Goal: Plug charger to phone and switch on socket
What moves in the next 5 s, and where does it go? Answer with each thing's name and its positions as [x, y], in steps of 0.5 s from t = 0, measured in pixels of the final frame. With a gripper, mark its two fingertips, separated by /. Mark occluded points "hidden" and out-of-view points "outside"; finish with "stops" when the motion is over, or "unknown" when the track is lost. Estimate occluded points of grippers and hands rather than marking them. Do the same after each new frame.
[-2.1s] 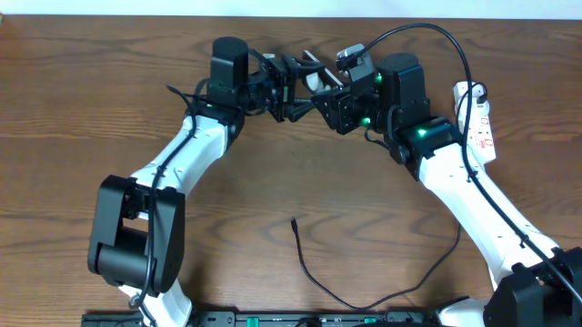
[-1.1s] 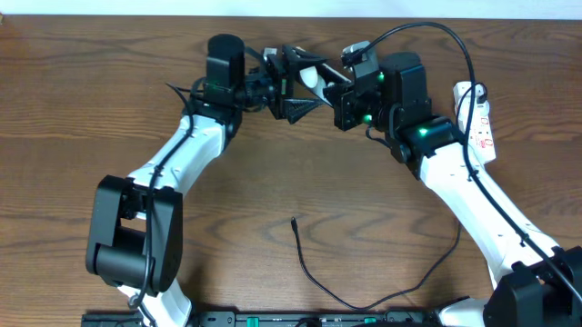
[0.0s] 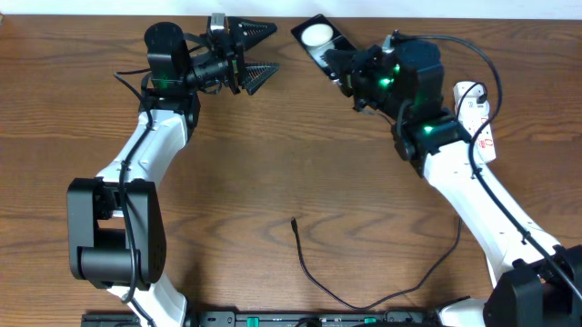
black Galaxy smartphone: [326, 48] [302, 56] [296, 57] [298, 60] [295, 60] [281, 56] [227, 50] [186, 56] [176, 65] [162, 68] [151, 70]
robot's left gripper: [277, 63]/[276, 31] [282, 58]/[281, 26] [285, 50]/[285, 29] [296, 44]/[296, 38] [296, 40]/[296, 39] [277, 34]/[277, 33] [209, 27]/[208, 25] [177, 37]/[176, 36] [175, 44]/[174, 43] [155, 46]/[154, 45] [149, 46]/[148, 45]
robot's right gripper: [326, 55]/[326, 55] [301, 63]/[301, 63] [296, 65]/[296, 65] [297, 66]/[297, 66] [296, 63]/[297, 69] [293, 44]/[299, 82] [289, 57]/[308, 86] [284, 94]/[317, 107] [278, 155]/[323, 151] [265, 184]/[308, 177] [263, 218]/[299, 209]

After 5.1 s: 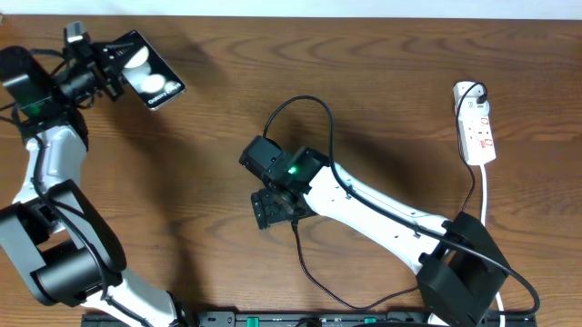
black Galaxy smartphone: [149, 70] [141, 72] [137, 73] [135, 74] [135, 75] [135, 76] [135, 76] [135, 76] [135, 76] [136, 75] [142, 72]
black charging cable: [436, 264] [436, 264] [436, 264] [436, 264] [436, 264] [436, 264] [436, 264] [436, 264] [425, 261] [403, 254] [384, 241]
robot's left gripper: [143, 47]/[142, 45] [133, 48]/[133, 46] [131, 48]/[130, 47] [128, 50]/[128, 49] [129, 50]/[128, 49] [130, 52]/[129, 51] [130, 52]/[129, 50] [130, 52]/[129, 50] [130, 52]/[129, 50] [130, 51]/[129, 50] [135, 45]/[135, 44]
robot's right gripper: [264, 217]/[300, 208] [278, 228]/[305, 222] [267, 243]/[293, 234] [272, 234]/[296, 229] [271, 233]/[293, 229] [276, 223]/[299, 219] [280, 235]/[298, 232] [288, 233]/[291, 233] [290, 233]/[290, 233] [247, 207]/[247, 207] [240, 171]/[240, 171]

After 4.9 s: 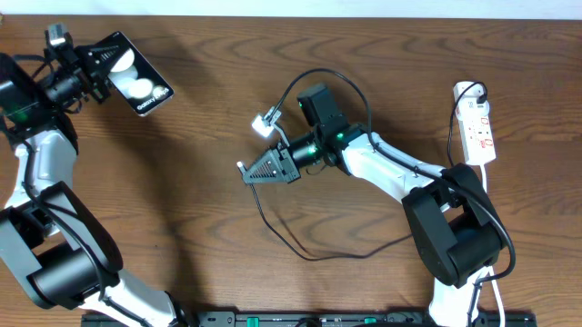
black Galaxy smartphone: [136, 74] [164, 67] [187, 68] [195, 70] [202, 72] [208, 74] [211, 73] stops
black charging cable: [387, 245] [375, 227] [374, 225] [373, 221] stops
robot's left gripper: [130, 48]/[129, 47] [165, 39]/[164, 38] [193, 40]/[193, 40] [201, 44]/[200, 44] [209, 46]/[209, 46] [214, 47]/[214, 46] [215, 46]/[215, 45] [220, 45]/[220, 44] [222, 45]/[222, 44] [221, 45]/[221, 44] [216, 45]/[216, 44]
robot's right gripper: [244, 177]/[244, 177] [233, 158]/[233, 158] [232, 156]/[232, 156] [233, 150]/[233, 150] [235, 142]/[235, 142] [235, 139]/[235, 139] stops

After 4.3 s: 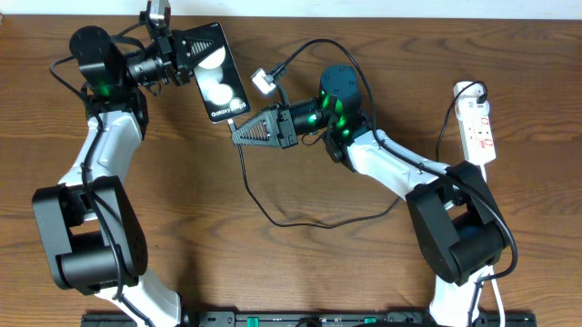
robot's right gripper: [234, 137]/[234, 137] [236, 135]/[236, 135] [236, 135]/[236, 135] [236, 135]/[236, 135] [236, 135]/[236, 135] [236, 135]/[236, 135] [236, 135]/[236, 135] [235, 135]/[235, 135] [234, 133]/[234, 133] [234, 130]/[234, 130] [232, 122]/[235, 121]

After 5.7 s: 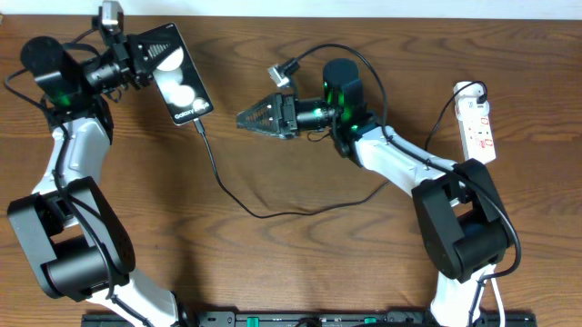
black Galaxy smartphone: [176, 74] [177, 74] [209, 96] [220, 116] [225, 129] [225, 132] [223, 136] [221, 139] [219, 141] [215, 144] [211, 148]
black charging cable: [346, 204] [346, 204] [364, 213] [378, 229] [382, 235] stops
robot's left gripper: [179, 46]/[178, 45] [182, 46]/[182, 46] [212, 71]/[212, 71] [222, 101]/[222, 100] [223, 109]/[223, 109] [221, 116]/[221, 115] [218, 122]/[219, 121] [214, 126]/[216, 122] [213, 126]/[219, 116] [210, 131]/[220, 112] [205, 135]/[217, 115]
robot's right gripper: [242, 120]/[251, 127] [285, 126]/[313, 137] [302, 93]/[341, 98] [316, 91]/[359, 95] stops

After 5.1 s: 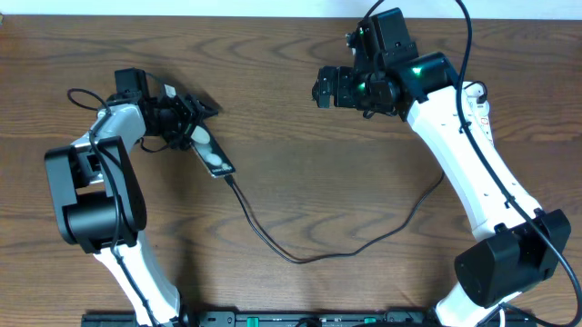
black Galaxy smartphone: [210, 149] [209, 150] [207, 153] [221, 145] stops
robot's left gripper: [204, 137]/[216, 116] [202, 140]/[216, 117] [200, 144]/[215, 120] [199, 146]/[215, 120] [197, 147]/[214, 121] [162, 163]/[189, 144] [161, 124]/[198, 112] [189, 107]/[226, 101] [195, 103]/[233, 98] stops
robot's right gripper: [315, 92]/[358, 96] [315, 92]/[358, 96] [315, 92]/[358, 96] [315, 92]/[358, 96] [315, 92]/[358, 96] [315, 93]/[358, 96] [316, 97]/[360, 100] [317, 102]/[359, 103] [418, 66]/[455, 80] [537, 85]/[576, 109] [510, 122]/[543, 140]

